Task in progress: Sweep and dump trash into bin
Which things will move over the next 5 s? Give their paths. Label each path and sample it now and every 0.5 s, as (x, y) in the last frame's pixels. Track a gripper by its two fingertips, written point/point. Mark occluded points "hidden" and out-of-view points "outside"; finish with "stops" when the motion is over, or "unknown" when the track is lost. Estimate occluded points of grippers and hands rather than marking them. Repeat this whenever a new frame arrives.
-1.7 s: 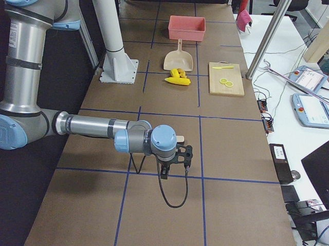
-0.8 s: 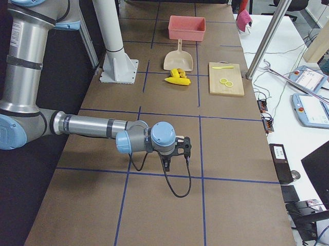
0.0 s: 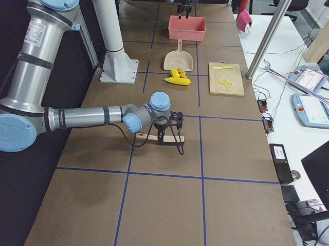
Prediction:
beige hand brush with black bristles: (162, 139) (162, 139) (163, 137) (165, 132) (167, 126) (168, 122) (169, 120) (170, 117) (171, 115) (171, 110) (172, 99)
robot's left gripper: (188, 20)/(181, 21) (186, 30)/(178, 29) (187, 32)/(179, 32) (186, 37)/(177, 38) (186, 43)/(176, 43) (188, 44)/(177, 44) (186, 47)/(176, 48) (184, 50)/(174, 50) (185, 50)/(176, 50) (184, 51)/(179, 51) (184, 51)/(180, 51)
robot's right gripper: (163, 126)/(162, 140) (156, 126)/(155, 139) (151, 130)/(150, 142) (148, 133)/(148, 142) (151, 127)/(150, 130) (154, 118)/(154, 122) (155, 117)/(155, 121) (155, 117)/(155, 121) (156, 117)/(155, 121) (159, 104)/(159, 107) (160, 93)/(160, 96)

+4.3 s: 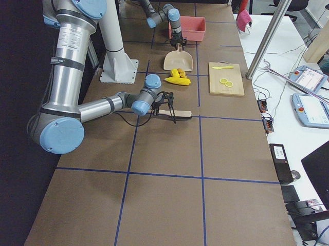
beige hand brush with black bristles: (171, 114) (172, 103) (173, 93) (171, 88) (168, 85) (165, 82) (166, 81) (169, 80) (169, 77) (169, 74) (171, 73)
beige dustpan: (178, 59) (179, 59) (179, 58) (179, 59) (179, 60) (179, 61) (179, 65) (178, 69) stops
yellow corn cob: (178, 81) (178, 81) (178, 81) (178, 81) (179, 81) (179, 81) (180, 79) (180, 78) (180, 76) (180, 74) (181, 72)
robot's left gripper: (185, 50)/(177, 51) (184, 51)/(180, 51) (184, 50)/(181, 50) (185, 49)/(181, 50) (185, 50)/(181, 51) (184, 52)/(180, 52) (182, 56)/(179, 56) (181, 60)/(177, 60) stops
robot's right gripper: (158, 110)/(157, 114) (161, 96)/(160, 99) (160, 88)/(159, 91) (158, 83)/(157, 85) (153, 80)/(153, 83) (152, 78)/(151, 81) (155, 78)/(154, 80) (156, 76)/(156, 79) (156, 74)/(155, 77) (156, 70)/(155, 73) (157, 68)/(156, 71)

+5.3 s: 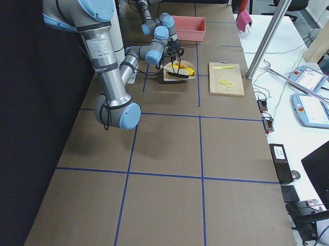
beige hand brush with black bristles: (174, 72) (177, 81) (180, 90) (182, 98) (182, 103) (181, 107) (181, 107) (181, 107) (180, 107) (176, 113) (172, 120)
beige dustpan: (179, 69) (184, 54) (189, 40) (194, 26) (196, 15) (197, 6) (195, 5) (194, 4) (195, 5) (191, 19) (187, 35)
yellow corn cob: (182, 71) (187, 56) (191, 42) (195, 28) (197, 17) (197, 11) (193, 17) (190, 22) hidden hidden hidden
yellow oval toy vegetable: (175, 67) (178, 53) (182, 39) (186, 25) (189, 14) (191, 6) (188, 7) (186, 12) (184, 27) (186, 28) (187, 28)
tan ginger piece: (182, 67) (186, 51) (190, 36) (194, 22) (197, 11) (199, 4) hidden hidden hidden hidden hidden
robot's left gripper: (181, 61)/(178, 62) (185, 56)/(181, 57) (189, 38)/(186, 39) (194, 19)/(191, 20) (200, 4)/(197, 5) outside outside outside outside (203, 3)/(199, 4) (196, 26)/(192, 26)
robot's right gripper: (159, 66)/(158, 69) (162, 67)/(161, 71) (167, 80)/(165, 83) (166, 94)/(165, 98) (164, 102)/(163, 105) (164, 102)/(163, 106) (164, 102)/(163, 106) (164, 102)/(163, 105) (163, 102)/(163, 106) (159, 107)/(158, 110) (154, 115)/(154, 119)

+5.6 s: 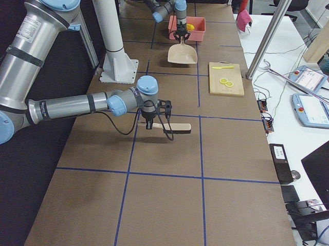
beige hand brush with black bristles: (168, 127) (167, 128) (167, 130) (166, 132) (166, 134) (164, 137) (162, 141) (161, 144) stops
beige dustpan: (182, 52) (180, 56) (179, 59) stops
robot's left gripper: (185, 45)/(182, 45) (183, 50)/(179, 51) (183, 51)/(179, 51) (183, 52)/(180, 52) (188, 46)/(180, 48) (197, 26)/(188, 29) (198, 16)/(188, 19) (197, 15)/(188, 18) (198, 16)/(189, 19) (198, 16)/(189, 19) (199, 10)/(191, 13)
robot's right gripper: (151, 124)/(150, 128) (150, 126)/(150, 130) (151, 126)/(150, 130) (151, 126)/(151, 130) (150, 130)/(150, 134) (150, 136)/(150, 140) (147, 139)/(147, 143) (145, 141)/(145, 145) (145, 142)/(145, 146) (146, 139)/(146, 148) (153, 135)/(154, 150)

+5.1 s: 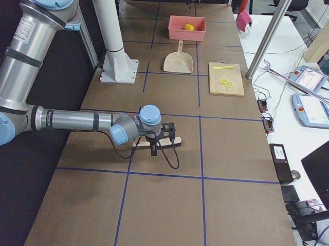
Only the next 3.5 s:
robot's left gripper: (199, 7)/(191, 11) outside/(192, 3) outside outside outside outside outside outside
robot's right gripper: (154, 137)/(155, 153) (153, 149)/(154, 166) (153, 155)/(154, 173) (155, 159)/(155, 177) (157, 158)/(158, 176) stops

